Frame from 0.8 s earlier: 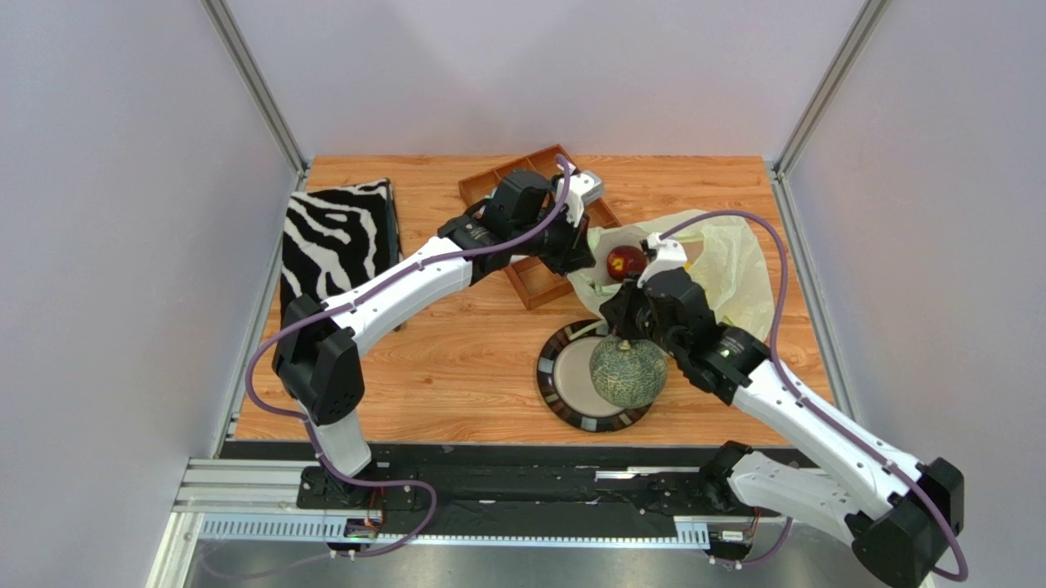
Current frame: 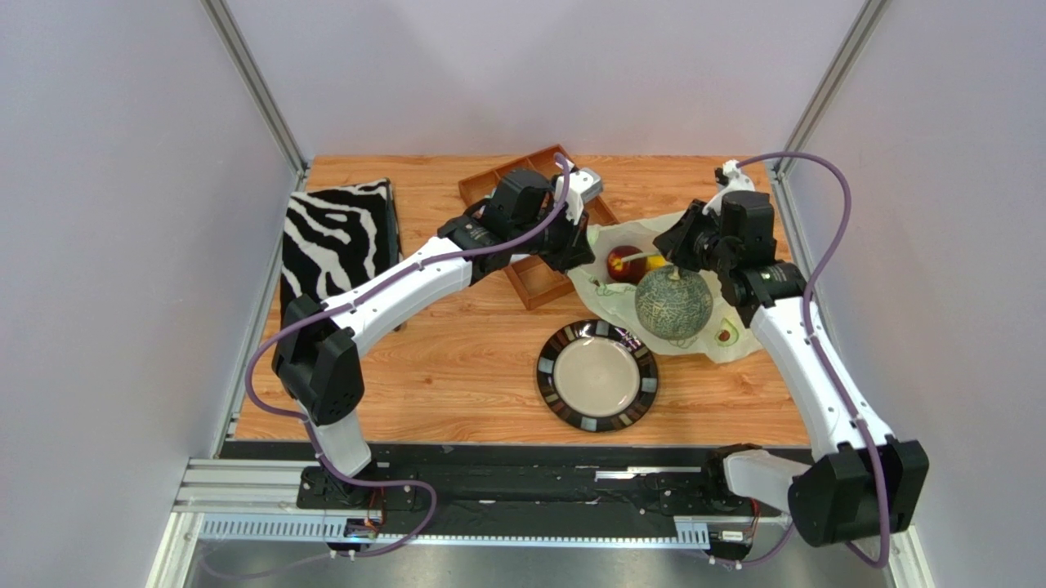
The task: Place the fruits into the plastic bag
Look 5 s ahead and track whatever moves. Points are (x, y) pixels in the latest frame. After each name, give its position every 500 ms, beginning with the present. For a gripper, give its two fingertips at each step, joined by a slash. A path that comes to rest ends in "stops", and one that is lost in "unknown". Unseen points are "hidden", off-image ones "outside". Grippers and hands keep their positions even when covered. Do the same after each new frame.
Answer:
green netted melon: (673, 304) (662, 265) (635, 287) (640, 302) (642, 311) (623, 300) (613, 291) stops
robot's right gripper: (657, 240)/(658, 241) (659, 201)/(660, 202) (642, 224)/(643, 224) (651, 237)/(652, 238) (666, 251)/(667, 251) (628, 220)/(629, 221) (611, 226)/(617, 229) (608, 223)/(645, 232) (641, 245)/(673, 251) (647, 275)/(666, 280) (655, 272)/(677, 283)

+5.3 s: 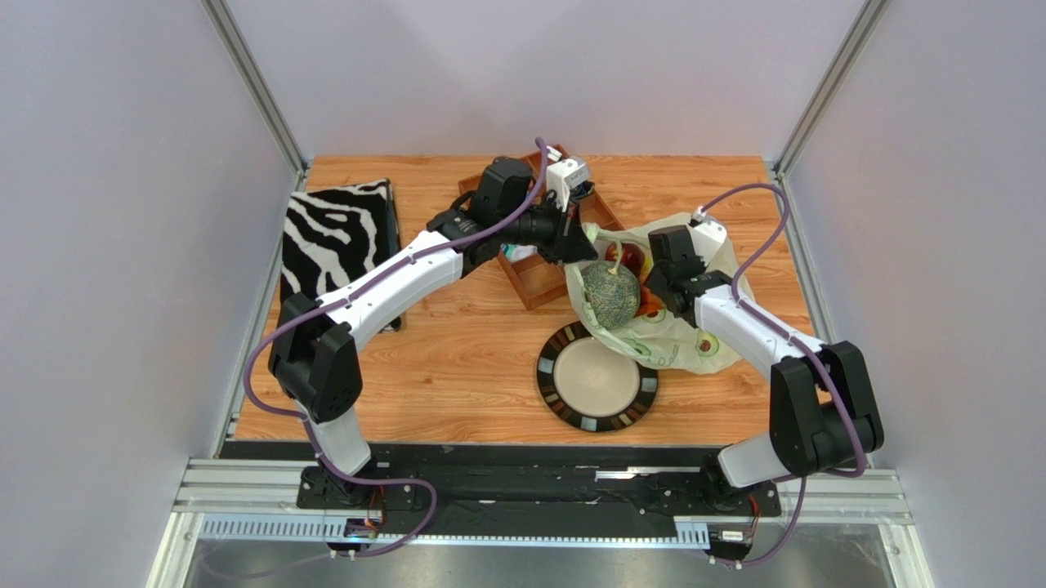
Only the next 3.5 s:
pale green avocado-print plastic bag: (660, 296) (675, 294) (673, 241) (688, 246) (699, 260) (703, 273) stops
red apple: (624, 261) (628, 258) hidden hidden hidden (660, 252) stops
robot's left gripper: (598, 256)/(598, 256) (599, 246)/(599, 246) (653, 134)/(653, 134) (665, 165)/(665, 165) (675, 170)/(675, 170) (661, 187)/(677, 206) (573, 130)/(611, 152) (431, 215)/(477, 226)
robot's right gripper: (660, 278)/(672, 284) (720, 255)/(720, 255) (794, 195)/(794, 195) (796, 217)/(796, 217) (833, 229)/(833, 229) (821, 227)/(841, 247) (795, 210)/(834, 239) (686, 252)/(730, 257)

